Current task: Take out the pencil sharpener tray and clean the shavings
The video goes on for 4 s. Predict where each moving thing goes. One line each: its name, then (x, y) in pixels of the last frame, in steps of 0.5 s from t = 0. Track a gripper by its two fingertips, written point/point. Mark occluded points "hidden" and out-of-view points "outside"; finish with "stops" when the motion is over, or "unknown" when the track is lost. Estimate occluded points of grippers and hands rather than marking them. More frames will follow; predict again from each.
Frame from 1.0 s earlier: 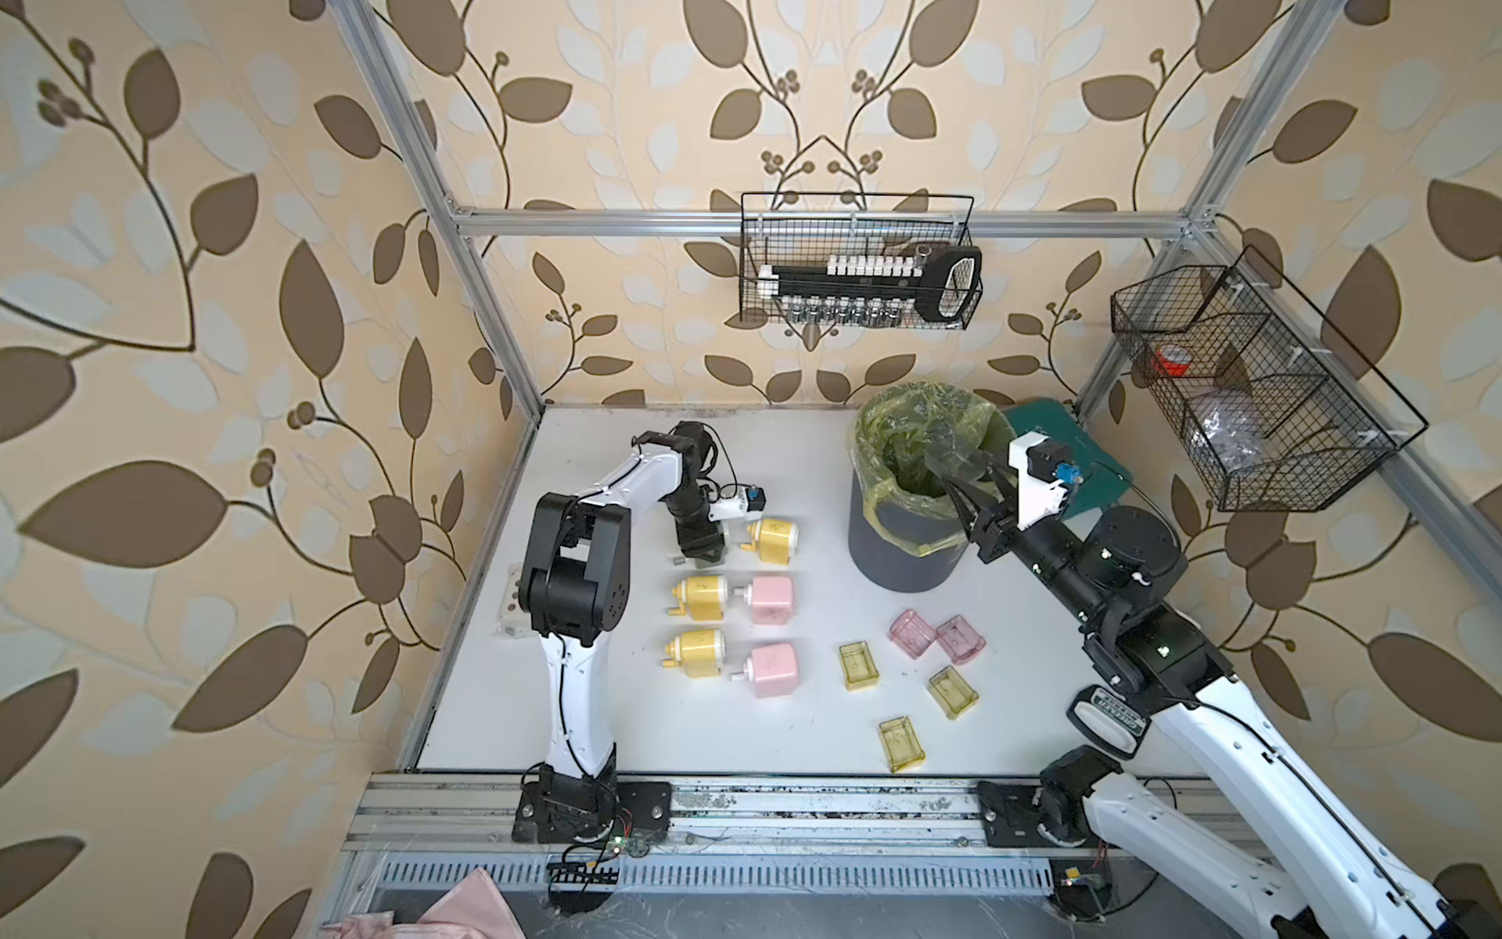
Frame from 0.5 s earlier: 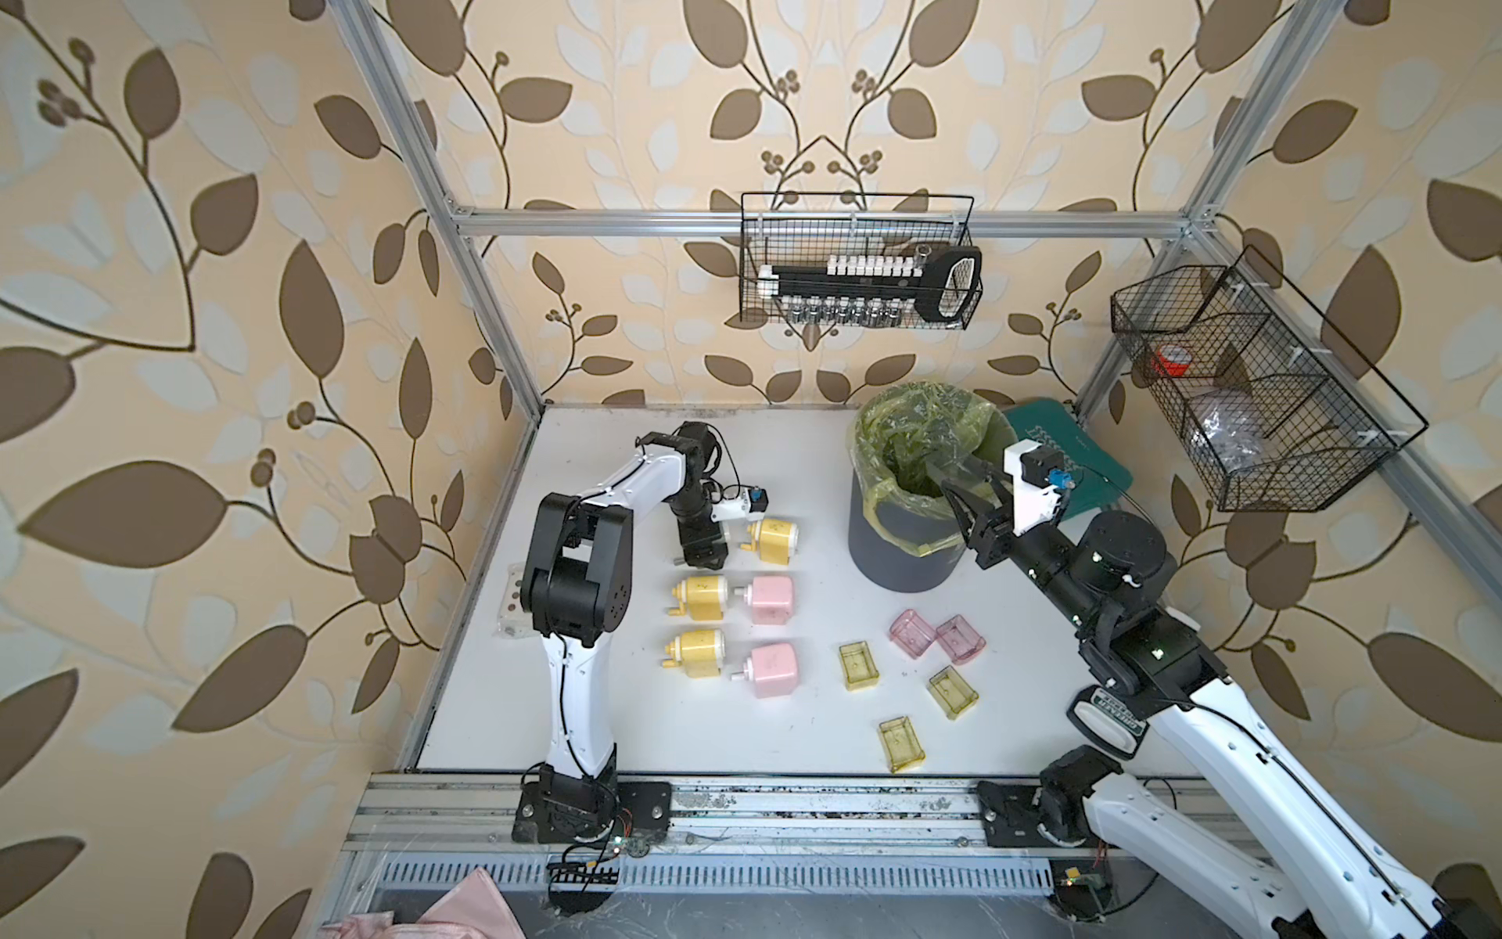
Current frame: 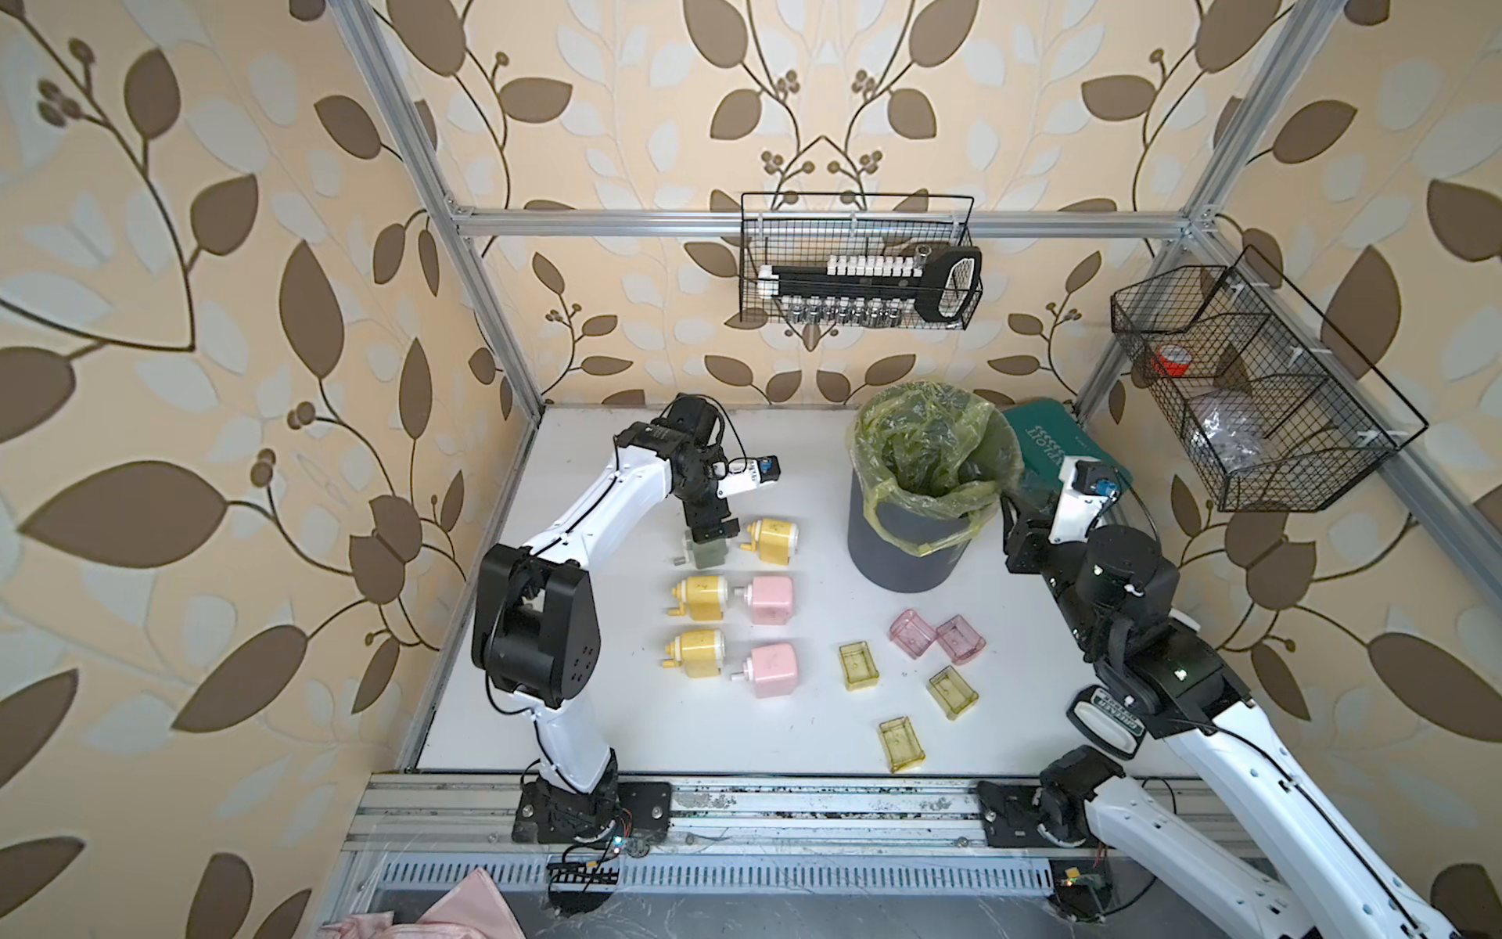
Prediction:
translucent grey-green sharpener tray: (1023, 505) hidden hidden hidden hidden (1014, 648) stops
left gripper: (706, 545)/(725, 528) (718, 557)/(723, 532) (730, 570)/(720, 535) (737, 577)/(716, 535) (727, 564)/(703, 523) (704, 562)/(680, 526) (647, 579)/(644, 536) (643, 566)/(632, 522) (648, 573)/(636, 535)
right gripper: (1004, 500)/(1037, 507) (985, 550)/(1015, 550) (966, 601)/(992, 593) (950, 640)/(974, 626) (959, 631)/(985, 614) (999, 593)/(1022, 562) (1018, 558)/(1039, 523) (1007, 577)/(1027, 546) (972, 570)/(981, 535)

